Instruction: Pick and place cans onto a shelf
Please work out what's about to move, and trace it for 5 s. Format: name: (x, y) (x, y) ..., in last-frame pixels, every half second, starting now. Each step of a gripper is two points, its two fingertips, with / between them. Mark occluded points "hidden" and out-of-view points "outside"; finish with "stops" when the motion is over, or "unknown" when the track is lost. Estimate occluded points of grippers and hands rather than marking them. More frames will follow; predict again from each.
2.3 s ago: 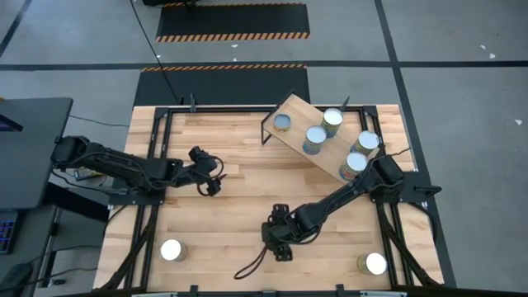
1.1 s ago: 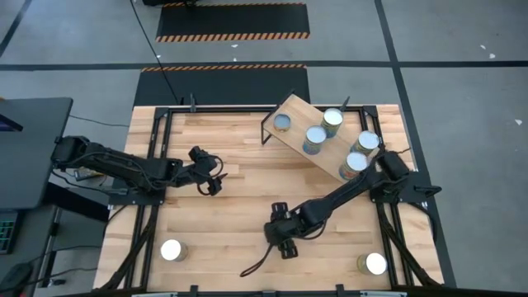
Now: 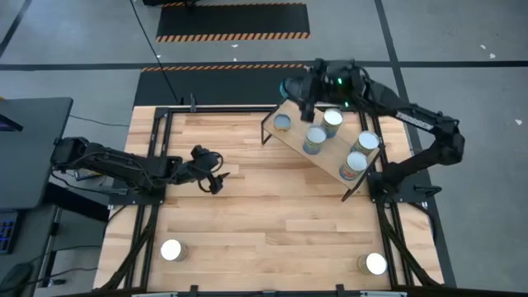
small teal can: (288, 88) (290, 89) (294, 98) (295, 102) (297, 105) stops
robot's left gripper: (221, 157)/(230, 173) (220, 155)/(230, 170) (220, 151)/(229, 167) (222, 151)/(231, 166) (222, 150)/(231, 166) (222, 150)/(231, 166) (227, 147)/(236, 162) (232, 147)/(240, 164) (247, 162)/(250, 182) (269, 154)/(276, 172) (289, 143)/(298, 160)
robot's right gripper: (287, 98)/(291, 79) (287, 91)/(292, 76) (293, 106)/(293, 92) (294, 111)/(296, 99) (294, 115)/(296, 101) (293, 110)/(295, 94) (315, 114)/(321, 98) (328, 135)/(335, 118) (329, 138)/(336, 119) (335, 132)/(340, 112) (346, 129)/(351, 108)

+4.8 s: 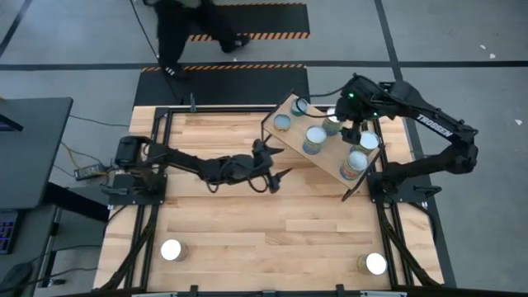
robot's left gripper: (283, 150)/(291, 168) (291, 139)/(300, 155) (297, 136)/(307, 152) (296, 137)/(306, 152) (283, 143)/(292, 159) (275, 151)/(283, 168) (271, 152)/(279, 169) (268, 150)/(276, 166) (263, 148)/(271, 165) (249, 153)/(255, 170) (248, 166)/(253, 183)
robot's right gripper: (339, 131)/(344, 111) (345, 125)/(349, 105) (331, 129)/(334, 110) (325, 126)/(327, 105) (330, 117)/(335, 96) (339, 128)/(344, 109) (327, 129)/(332, 109) (331, 128)/(336, 107) (328, 158)/(334, 139) (317, 157)/(328, 140) (307, 144)/(319, 129)

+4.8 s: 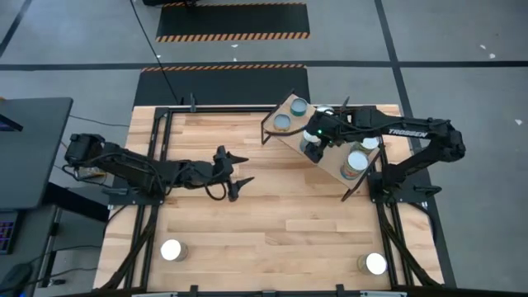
robot's left gripper: (249, 160)/(254, 177) (247, 166)/(252, 184) (249, 178)/(251, 197) (251, 194)/(247, 214) (264, 186)/(264, 205) (270, 180)/(272, 199) (266, 180)/(268, 198) (262, 173)/(265, 192) (260, 182)/(261, 202) (254, 185)/(254, 205) (254, 181)/(256, 201)
robot's right gripper: (308, 148)/(320, 132) (300, 141)/(313, 127) (295, 135)/(307, 120) (324, 135)/(335, 117) (332, 141)/(343, 124) (325, 134)/(334, 115) (324, 146)/(335, 129) (309, 148)/(323, 135) (309, 150)/(323, 137) (297, 187)/(304, 165) (327, 258)/(322, 231)

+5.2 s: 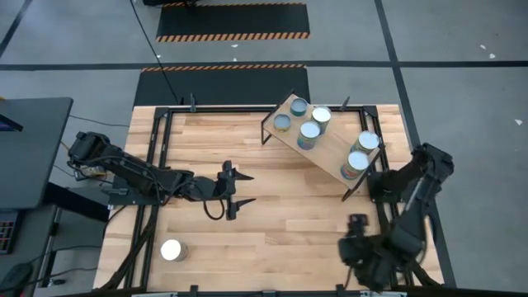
tall yellow can: hidden (372, 264) (372, 264) (373, 265) (375, 268) (377, 271) hidden hidden hidden (334, 134) (339, 135)
robot's right gripper: (348, 263)/(344, 237) (372, 278)/(374, 252) (376, 276)/(377, 250) (374, 278)/(374, 251) (378, 284)/(378, 257) (378, 285)/(378, 259) (375, 272)/(374, 252) (328, 213)/(330, 192) (331, 155)/(339, 139) (334, 143)/(340, 129) (339, 139)/(347, 125)

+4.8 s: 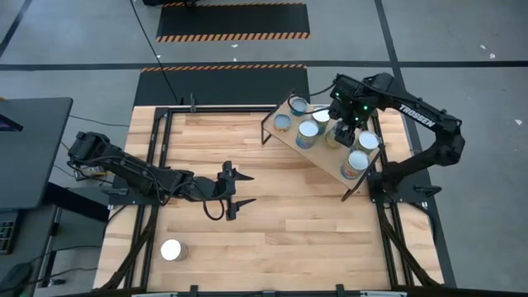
robot's left gripper: (254, 179)/(256, 199) (254, 179)/(256, 199) (256, 177)/(259, 197) (257, 176)/(260, 196) (257, 178)/(259, 198) (257, 178)/(259, 198) (257, 178)/(259, 198) (251, 179)/(253, 200) (213, 192)/(215, 212) (174, 229)/(178, 248) (159, 237)/(163, 256)
robot's right gripper: (338, 142)/(345, 128) (340, 138)/(347, 125) (346, 142)/(353, 128) (343, 140)/(351, 125) (341, 140)/(349, 125) (341, 138)/(350, 123) (339, 139)/(350, 123) (343, 129)/(354, 112) (347, 123)/(354, 103) (309, 136)/(310, 110) (275, 165)/(275, 137)

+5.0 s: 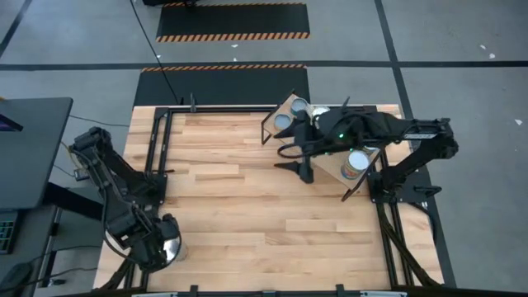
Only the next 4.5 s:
robot's left gripper: (159, 237)/(163, 256) (161, 244)/(162, 263) (167, 247)/(168, 266) (165, 246)/(167, 265) (163, 247)/(164, 259) (166, 241)/(168, 263) (171, 240)/(173, 263) stops

